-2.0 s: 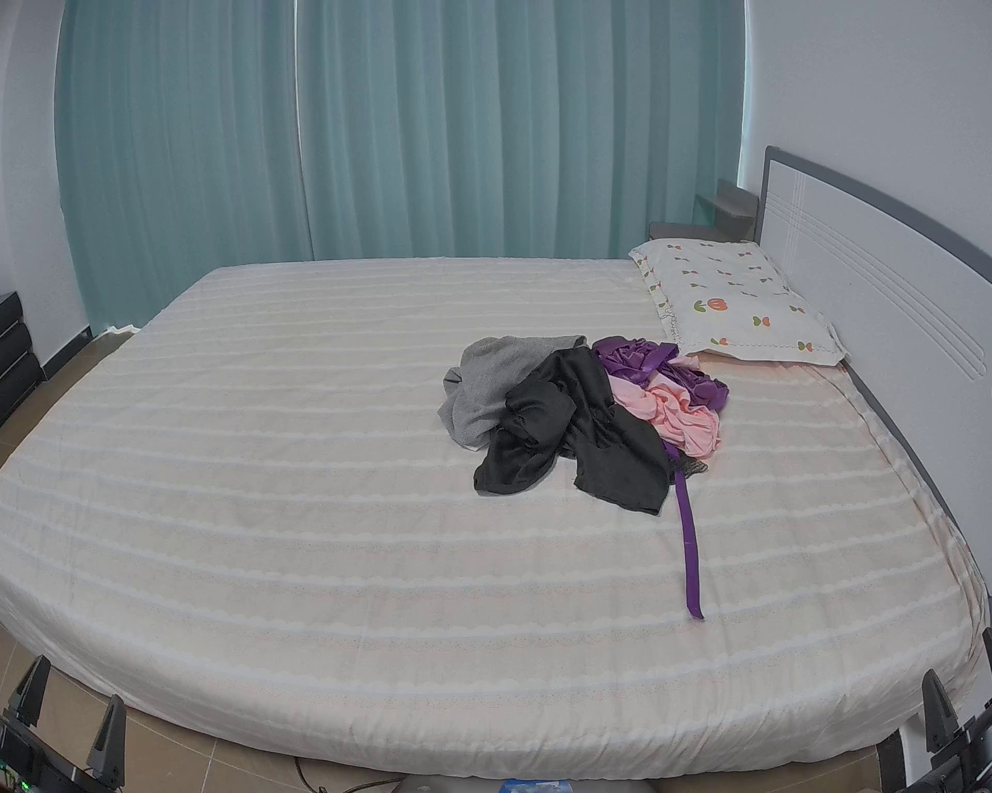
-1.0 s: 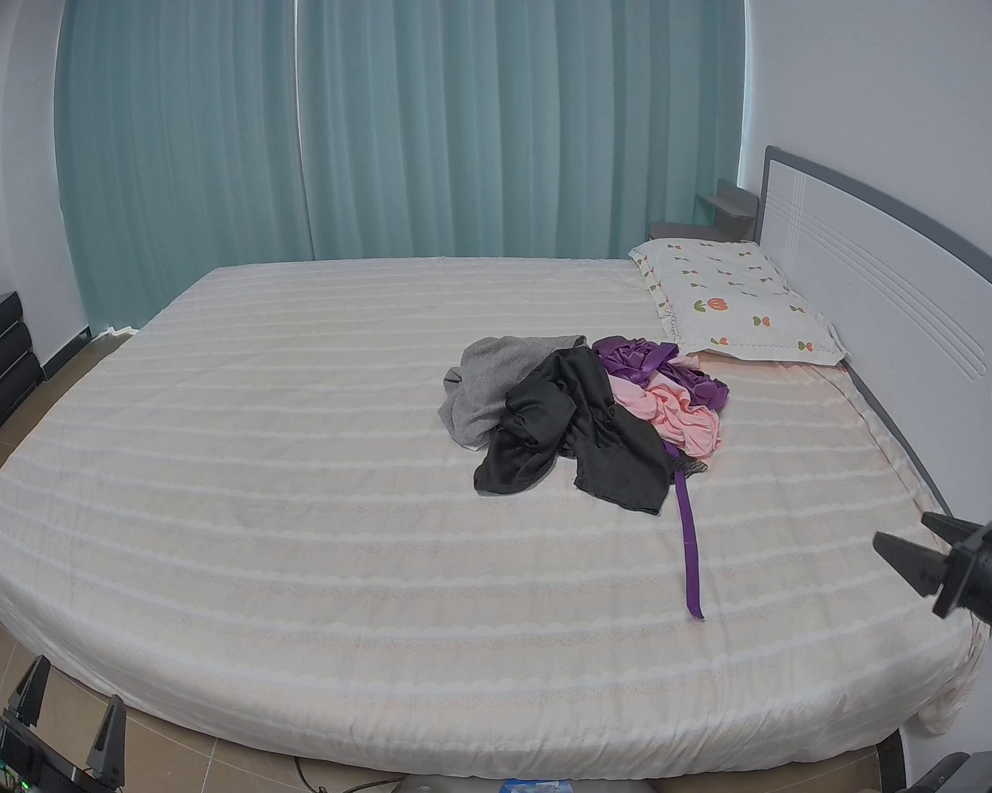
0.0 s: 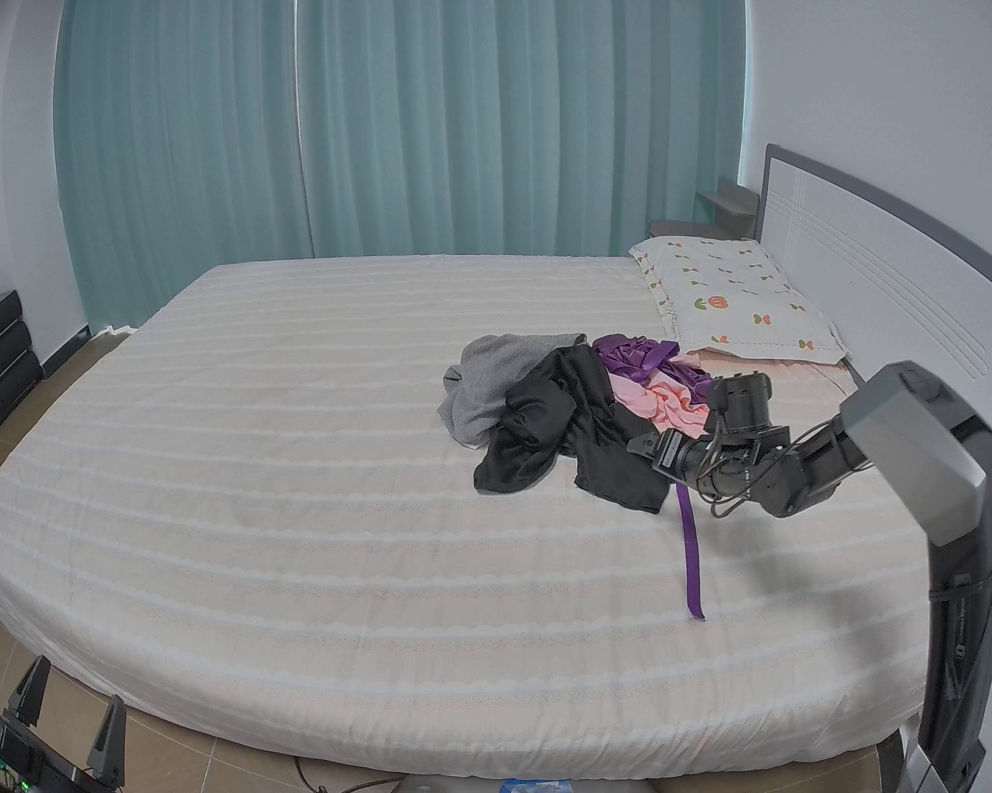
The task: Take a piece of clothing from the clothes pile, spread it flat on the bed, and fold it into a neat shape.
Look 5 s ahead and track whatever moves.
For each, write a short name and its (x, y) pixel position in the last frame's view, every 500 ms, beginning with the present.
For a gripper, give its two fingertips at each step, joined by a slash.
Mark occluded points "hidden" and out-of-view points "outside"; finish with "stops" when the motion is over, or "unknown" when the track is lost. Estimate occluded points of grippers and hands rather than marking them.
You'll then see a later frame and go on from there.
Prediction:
black T-shirt: (570, 434) (570, 434) (570, 434) (572, 434) (573, 434) (594, 431) (619, 427) (638, 425) (635, 426) stops
robot's left gripper: (49, 660)/(119, 699) (49, 660)/(119, 699) (49, 660)/(119, 699) (49, 660)/(119, 699) (50, 661)/(120, 700) (8, 612)/(65, 657) (108, 575)/(173, 618) (276, 580)/(351, 616) (415, 584)/(492, 605) (468, 572)/(539, 587) (493, 575)/(497, 575)
robot's right gripper: (633, 450)/(686, 478) (620, 480)/(669, 510) (614, 475)/(652, 501) (638, 492)/(641, 495) (646, 481)/(648, 483) (665, 361)/(667, 365) (675, 233)/(677, 237) (683, 192)/(685, 198) (675, 198)/(677, 203) (675, 200)/(677, 205) (691, 216)/(692, 221)

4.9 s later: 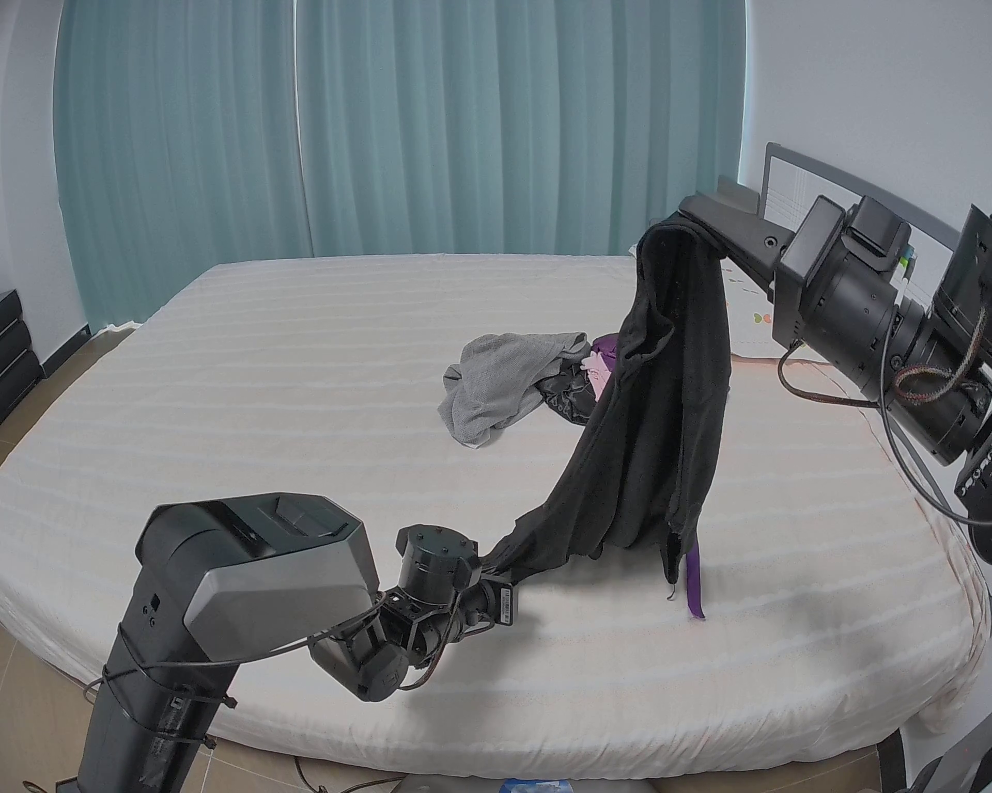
black T-shirt: (639, 429) (616, 447) (594, 466) (581, 503) (570, 545) (558, 531) (556, 528) (573, 536) (589, 544) (599, 547) (605, 549)
robot's left gripper: (500, 570)/(505, 571) (457, 521)/(461, 520) (383, 385)/(387, 383) (407, 463)/(411, 460) (414, 522)/(417, 520) (406, 541)/(409, 538) (400, 534)/(404, 532) (399, 529)/(402, 527) (395, 526)/(399, 524) stops
robot's right gripper: (686, 211)/(688, 217) (690, 266)/(692, 270) (704, 229)/(707, 233) (660, 402)/(663, 405) (652, 460)/(654, 463) (645, 477)/(647, 481) (645, 478)/(647, 481) (646, 477)/(649, 480) (651, 464)/(653, 467) stops

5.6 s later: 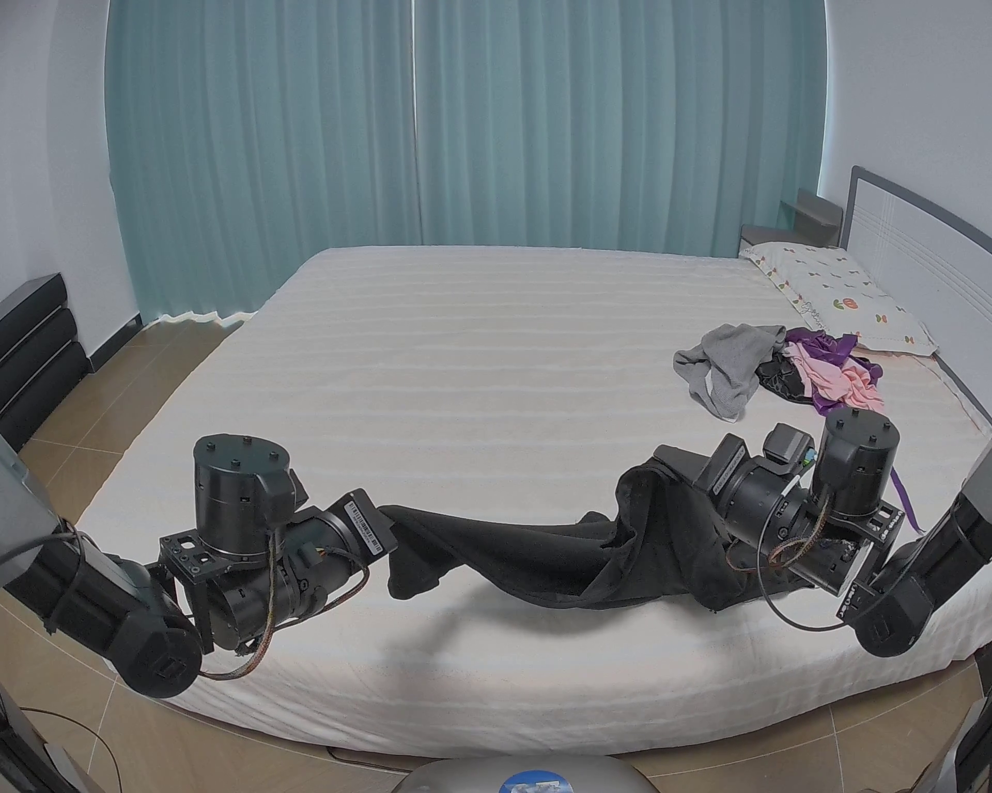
black T-shirt: (612, 550) (614, 551) (604, 519) (585, 446) (568, 448) (559, 513) (549, 573) (546, 604) (546, 618) stops
robot's left gripper: (389, 519)/(393, 517) (383, 524)/(387, 522) (337, 507)/(341, 504) (283, 342)/(287, 338) (336, 313)/(340, 310) (363, 357)/(367, 354) (395, 420)/(399, 418) (387, 486)/(433, 457) (358, 528)/(412, 495) (334, 529)/(379, 484) (335, 529)/(377, 479)
robot's right gripper: (662, 454)/(664, 458) (707, 459)/(709, 462) (794, 390)/(795, 394) (908, 194)/(908, 200) (821, 197)/(822, 201) (754, 264)/(755, 267) (712, 342)/(715, 345) (678, 417)/(697, 433) (687, 454)/(727, 486) (707, 457)/(745, 491) (702, 460)/(741, 493)

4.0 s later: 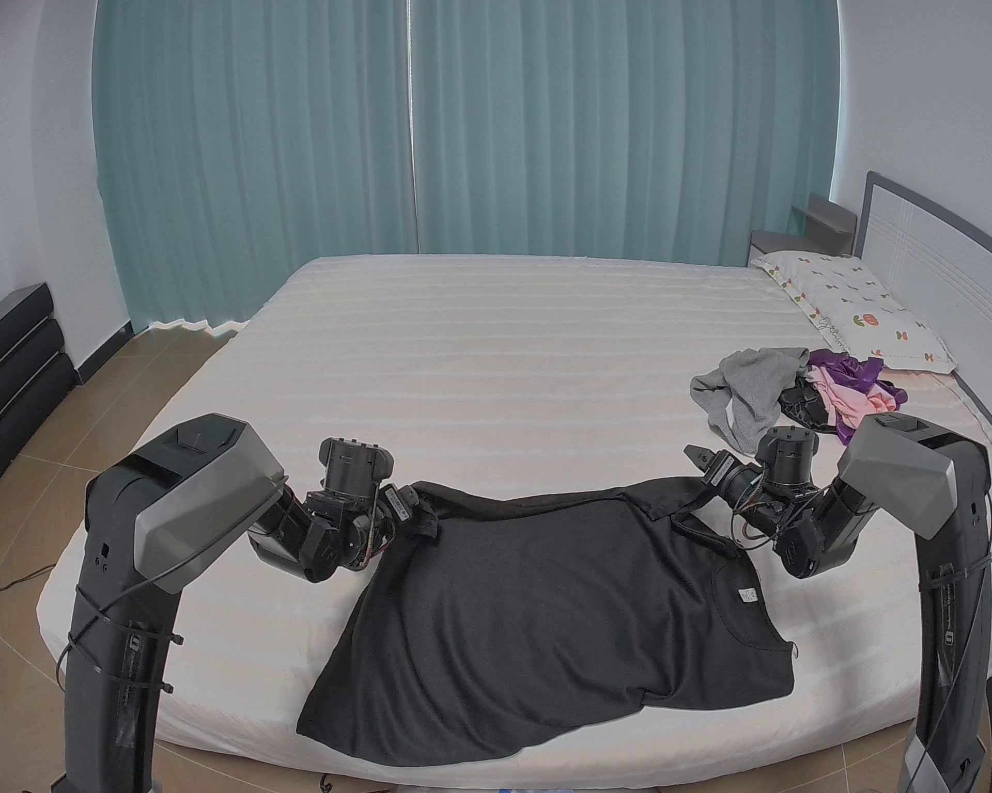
black T-shirt: (546, 618) (546, 618) (546, 618) (546, 616) (547, 613) (547, 610) (554, 604) (552, 609) (552, 609) (552, 609) (544, 595)
robot's left gripper: (358, 528)/(412, 495) (334, 529)/(379, 484) (335, 529)/(377, 479) (331, 540)/(363, 482) (328, 555)/(359, 496) (328, 558)/(358, 500) (329, 558)/(360, 500) (328, 552)/(359, 495) (334, 529)/(371, 480) (352, 527)/(394, 485) (383, 500)/(385, 498)
robot's right gripper: (687, 454)/(727, 486) (707, 457)/(745, 491) (702, 460)/(741, 493) (681, 481)/(722, 512) (671, 477)/(706, 504) (689, 436)/(691, 438) (672, 392)/(691, 409) (673, 430)/(711, 463) (701, 450)/(736, 492) (731, 462)/(757, 512) (732, 467)/(757, 516)

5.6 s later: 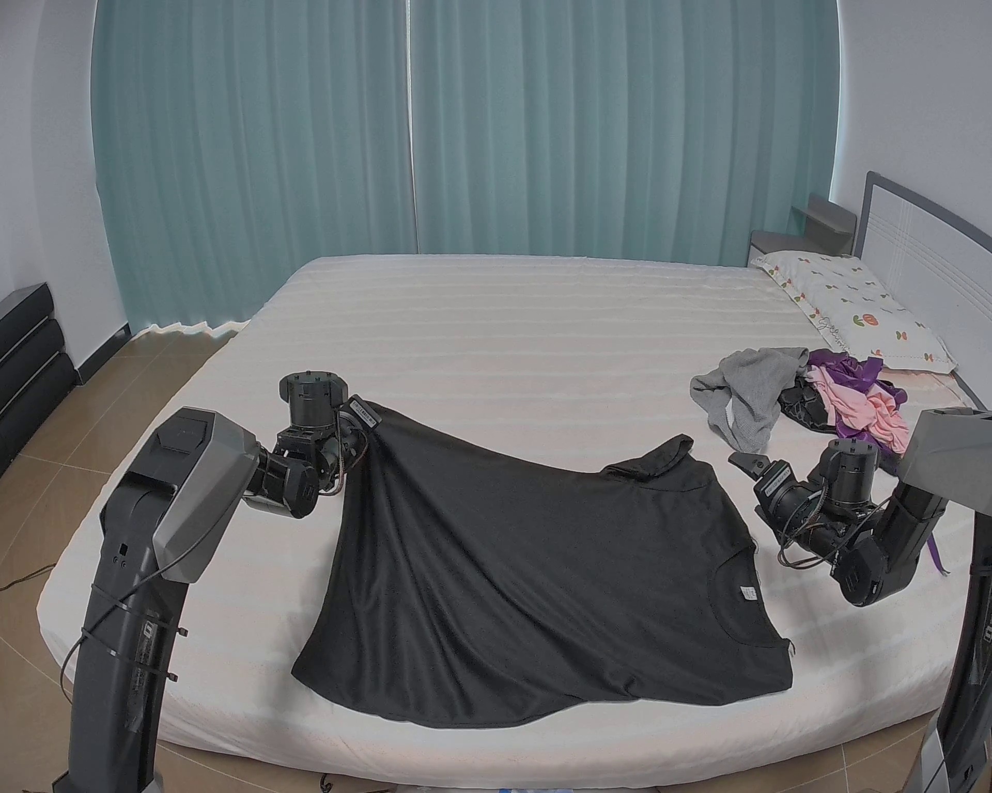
black T-shirt: (535, 579) (535, 582) (536, 584) (536, 587) (537, 571) (539, 555) (539, 545) (539, 545) (534, 543) stops
robot's left gripper: (357, 421)/(360, 418) (334, 469)/(374, 429) (316, 494)/(355, 449) (300, 540)/(339, 489) (297, 614)/(341, 561) (292, 637)/(338, 586) (298, 627)/(348, 584) (323, 626)/(326, 623) (291, 629)/(294, 627) (279, 618)/(282, 615) (279, 616)/(282, 613)
robot's right gripper: (732, 462)/(757, 511) (731, 469)/(756, 517) (733, 478)/(759, 527) (739, 487)/(765, 536) (744, 532)/(775, 575) (752, 550)/(782, 590) (750, 557)/(779, 597) (748, 562)/(779, 600) (739, 581)/(773, 614) (740, 575)/(773, 610) (746, 588)/(783, 619)

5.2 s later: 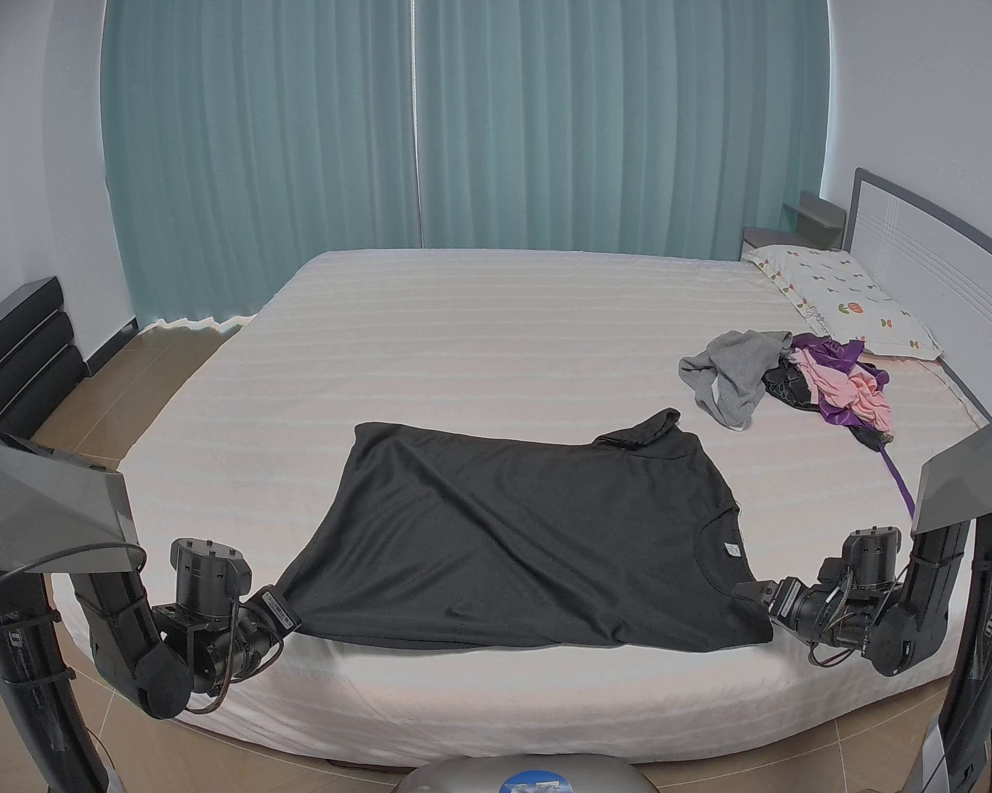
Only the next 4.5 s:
black T-shirt: (532, 541) (527, 536) (523, 530) (517, 517) stops
robot's right gripper: (737, 592)/(775, 621) (749, 587)/(751, 588) (744, 519)/(746, 521) (722, 467)/(724, 469) (696, 462)/(706, 471) (691, 462)/(728, 495) (703, 520)/(741, 555) (681, 545)/(720, 582) (688, 554)/(705, 568) (727, 556)/(729, 558)

